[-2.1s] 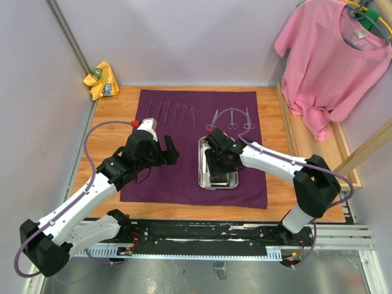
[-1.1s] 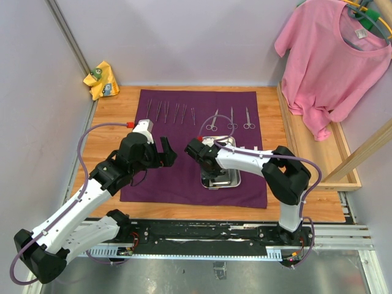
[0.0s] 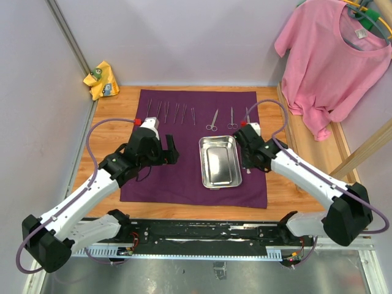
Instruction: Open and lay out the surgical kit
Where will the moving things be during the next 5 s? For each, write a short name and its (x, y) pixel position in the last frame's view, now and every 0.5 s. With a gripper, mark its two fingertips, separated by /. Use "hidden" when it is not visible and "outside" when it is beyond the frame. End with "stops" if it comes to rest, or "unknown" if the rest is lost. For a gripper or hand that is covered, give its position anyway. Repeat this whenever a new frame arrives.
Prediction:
small white packet: (247, 166) (254, 176) stops
robot's left gripper: (157, 154)/(178, 153) (161, 162)/(181, 157) (164, 166)/(184, 161) (164, 167)/(184, 162) (164, 166)/(184, 161) (164, 166)/(184, 162) (163, 167)/(183, 163) (165, 174)/(183, 172) (167, 179)/(185, 177) (166, 178)/(184, 174) (164, 174)/(183, 170)
robot's right gripper: (247, 164)/(248, 164) (259, 176)/(259, 176) (255, 177)/(256, 177) (254, 175)/(258, 175) (249, 169)/(256, 169) (239, 164)/(246, 163) (236, 162)/(244, 162) (233, 165)/(241, 164) (236, 167)/(238, 167) (231, 168)/(232, 168) (225, 171)/(226, 171)

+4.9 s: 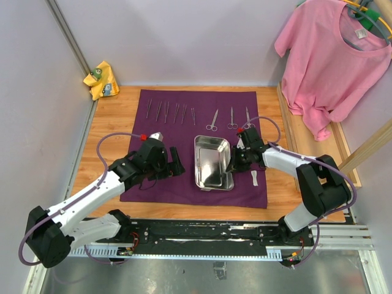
robot's right gripper: (227, 171)/(227, 171) (225, 171)/(226, 171) (224, 169)/(225, 169) (230, 170)/(231, 170) (232, 170)/(233, 170) (231, 167)/(236, 167) (229, 163)/(236, 162) (226, 169)/(227, 169) (227, 169)/(228, 169) (222, 169)/(223, 169) (225, 167)/(226, 167)

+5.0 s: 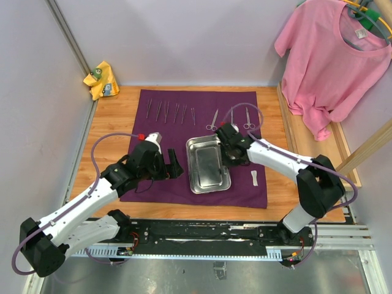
robot's right gripper: (225, 165)/(226, 165) (227, 163)/(228, 163) (225, 170)/(226, 170) (221, 172)/(222, 172) (223, 171)/(224, 171) (223, 169)/(223, 169) (221, 169)/(222, 170) (231, 169)/(232, 169) (228, 170)/(229, 170) (220, 163)/(235, 162) (203, 165)/(218, 162)

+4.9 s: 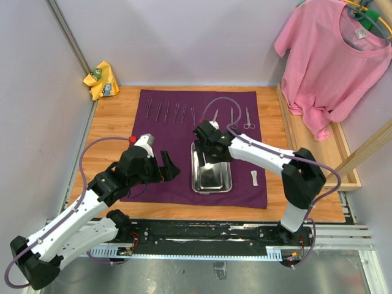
robot's right gripper: (203, 163)/(219, 160) (200, 169)/(215, 166) (197, 171)/(213, 170) (200, 169)/(203, 169) (201, 169)/(202, 169) (203, 164)/(204, 164) (210, 158)/(210, 158) (198, 165)/(216, 161) (199, 166)/(219, 164) (197, 167)/(213, 167) (201, 166)/(205, 166)

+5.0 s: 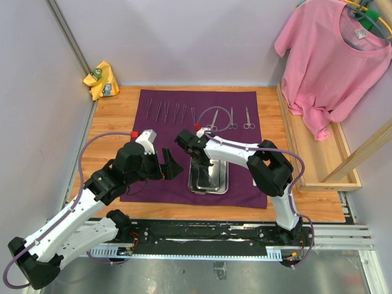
robot's right gripper: (201, 165)/(204, 166) (203, 165)/(203, 165) (206, 165)/(206, 165) (208, 164)/(208, 164) (206, 163)/(217, 162) (200, 163)/(221, 159) (201, 167)/(214, 165) (207, 169)/(218, 168) (206, 165)/(213, 165) (204, 165)/(209, 165) (201, 164)/(205, 165)

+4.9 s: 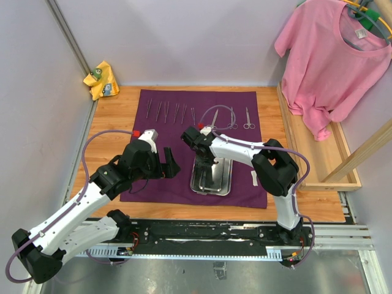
robot's right gripper: (202, 165)/(206, 165) (199, 164)/(202, 164) (199, 165)/(201, 165) (200, 164)/(200, 164) (202, 164)/(202, 164) (205, 162)/(205, 162) (209, 158)/(209, 158) (203, 170)/(212, 169) (198, 172)/(211, 172) (205, 173)/(205, 173) (208, 171)/(208, 171)

